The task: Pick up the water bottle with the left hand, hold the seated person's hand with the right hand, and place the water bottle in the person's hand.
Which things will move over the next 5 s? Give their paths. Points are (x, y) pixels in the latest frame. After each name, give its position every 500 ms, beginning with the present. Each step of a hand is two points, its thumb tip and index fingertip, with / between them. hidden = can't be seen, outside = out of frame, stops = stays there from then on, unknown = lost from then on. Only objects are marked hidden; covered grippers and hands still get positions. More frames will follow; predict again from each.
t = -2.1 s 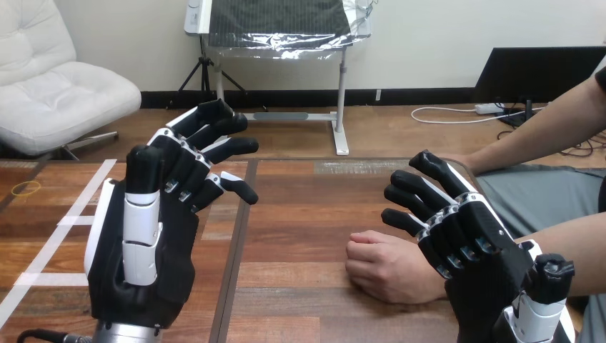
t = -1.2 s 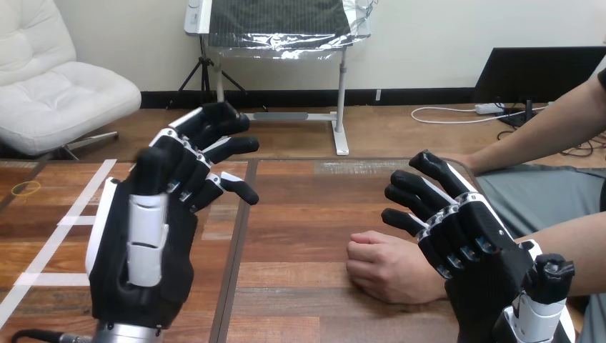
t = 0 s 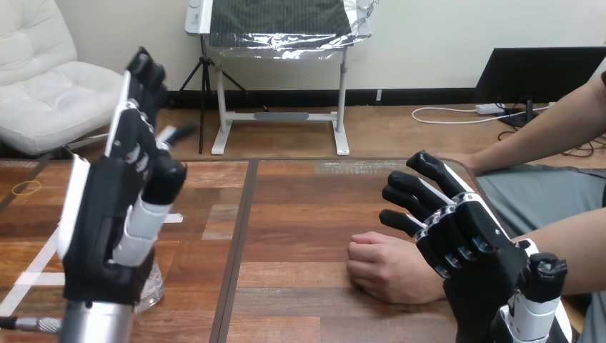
left robot hand: (176, 165)/(143, 49) (162, 150)/(122, 37) (149, 138)/(100, 25) (143, 138)/(88, 42) (137, 137)/(75, 59) (134, 151)/(60, 80) (140, 165)/(48, 94) (154, 198)/(55, 121) (162, 228)/(64, 146) (173, 239)/(80, 159) (177, 242)/(88, 166)

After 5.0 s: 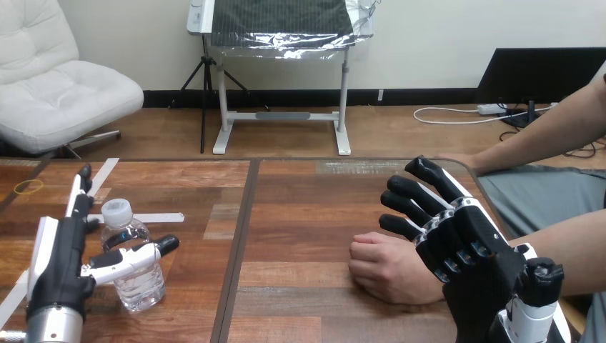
clear water bottle with white cap: (132, 260) (132, 260) (134, 258) (137, 254) (139, 251) (139, 248) (138, 247) (137, 247) (135, 248) (136, 249) (144, 252)
left robot hand: (177, 242)/(88, 166) (180, 249)/(96, 181) (185, 250)/(105, 188) (190, 244)/(112, 185) (192, 241)/(113, 185) (191, 243)/(114, 188) (190, 243)/(132, 199) (189, 242)/(154, 211) (186, 236)/(157, 222) (186, 236)/(158, 223) (196, 238)/(167, 224)
right robot hand: (545, 265)/(408, 165) (551, 265)/(411, 164) (554, 264)/(413, 162) (553, 263)/(411, 162) (551, 263)/(408, 163) (551, 262)/(409, 163) (550, 262)/(409, 163) (548, 262)/(409, 163) (549, 262)/(411, 162) (552, 262)/(411, 161) (533, 248)/(415, 160)

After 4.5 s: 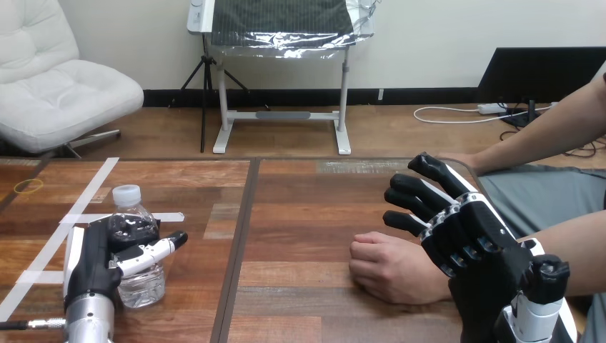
clear water bottle with white cap: (136, 249) (144, 252) (151, 256) (158, 259) (164, 252) (163, 217) (164, 201) (162, 200) (160, 198) stops
left robot hand: (186, 236)/(158, 223) (196, 238)/(167, 224) (206, 239)/(176, 225) (216, 241)/(186, 226) (226, 235)/(195, 220) (229, 203)/(196, 186) (233, 189)/(200, 171) (231, 186)/(198, 170) (230, 183)/(196, 168) stops
right robot hand: (552, 262)/(411, 161) (533, 248)/(415, 160) (515, 234)/(419, 159) (496, 220)/(422, 157) (486, 207)/(437, 146) (458, 220)/(442, 143) (458, 239)/(446, 150) (460, 266)/(443, 180) (462, 289)/(440, 206) (465, 297)/(440, 215) (468, 306)/(439, 223)

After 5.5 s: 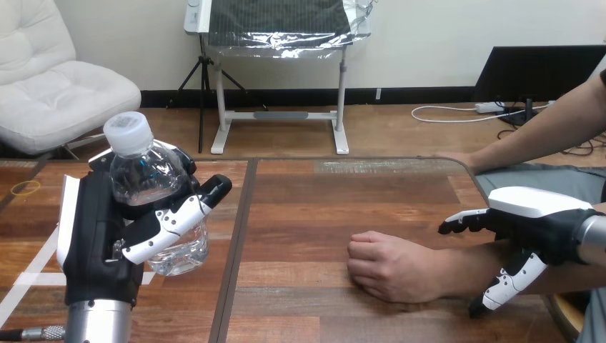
right robot hand: (471, 314)/(439, 230) (476, 319)/(439, 237) (478, 321)/(441, 243) (479, 321)/(442, 246) (478, 319)/(443, 246) (476, 317)/(445, 247) (473, 316)/(447, 247) stops

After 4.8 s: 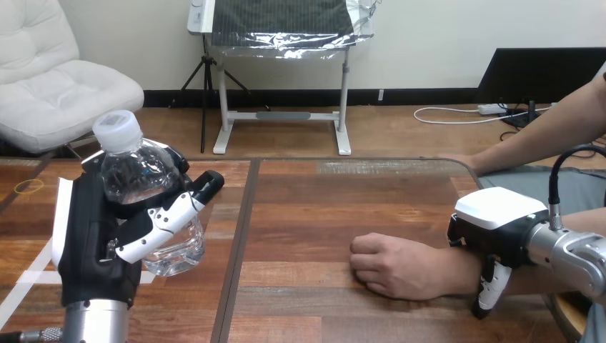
clear water bottle with white cap: (150, 194) (147, 194) (145, 194) (146, 194) (147, 194) (157, 193) (167, 183) (174, 175) (181, 172) (189, 168) (201, 164)
left robot hand: (221, 175)/(187, 165) (218, 175)/(185, 164) (216, 175)/(183, 164) (217, 175)/(184, 164) (218, 175)/(184, 164) (225, 175)/(193, 163) (235, 167)/(203, 155) (242, 161)/(210, 149) (247, 159)/(217, 146) (254, 156)/(225, 142) (263, 152)/(234, 137)
right robot hand: (476, 316)/(450, 245) (472, 311)/(450, 242) (470, 305)/(452, 238) (471, 305)/(456, 238) (473, 308)/(460, 238) (470, 301)/(461, 229) (460, 287)/(455, 212) (451, 276)/(446, 200) (442, 272)/(437, 195) (436, 270)/(430, 193) (433, 270)/(426, 193)
person's left hand: (355, 240)/(353, 254) (354, 238)/(352, 254) (355, 233)/(352, 251) (358, 230)/(355, 249) (361, 229)/(357, 248) (358, 215)/(350, 234) (353, 187)/(331, 209) (346, 166)/(312, 200) (338, 160)/(297, 206) (331, 158)/(290, 213) (327, 158)/(285, 216)

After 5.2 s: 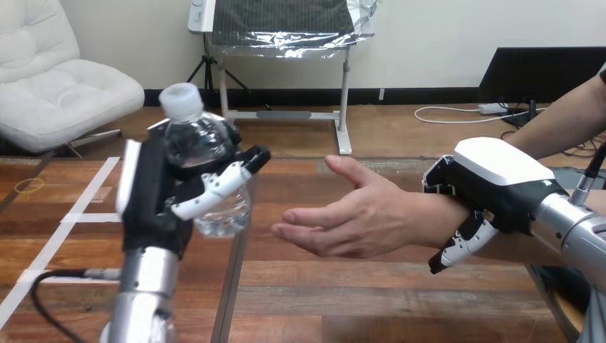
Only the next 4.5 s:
clear water bottle with white cap: (206, 162) (236, 155) (265, 148) (289, 145) (299, 141) (308, 142) (310, 143) (313, 143) (316, 141) (319, 138)
left robot hand: (268, 151)/(239, 135) (295, 146)/(267, 129) (321, 142)/(296, 123) (342, 141)/(319, 122) (352, 138)/(329, 119) (362, 141)/(339, 121) (365, 143)/(342, 122) (368, 143)/(345, 120) (369, 139)/(349, 107) (371, 135)/(353, 94)
right robot hand: (432, 271)/(425, 193) (426, 268)/(420, 191) (421, 264)/(416, 188) (413, 259)/(407, 185) (412, 258)/(407, 186) (414, 260)/(409, 189) stops
person's left hand: (326, 159)/(283, 216) (324, 158)/(277, 215) (321, 157)/(271, 214) (327, 151)/(271, 207) (334, 143)/(280, 202) (336, 138)/(288, 204) (338, 139)/(290, 205) (341, 139)/(293, 205) (344, 139)/(295, 202) (347, 139)/(298, 200)

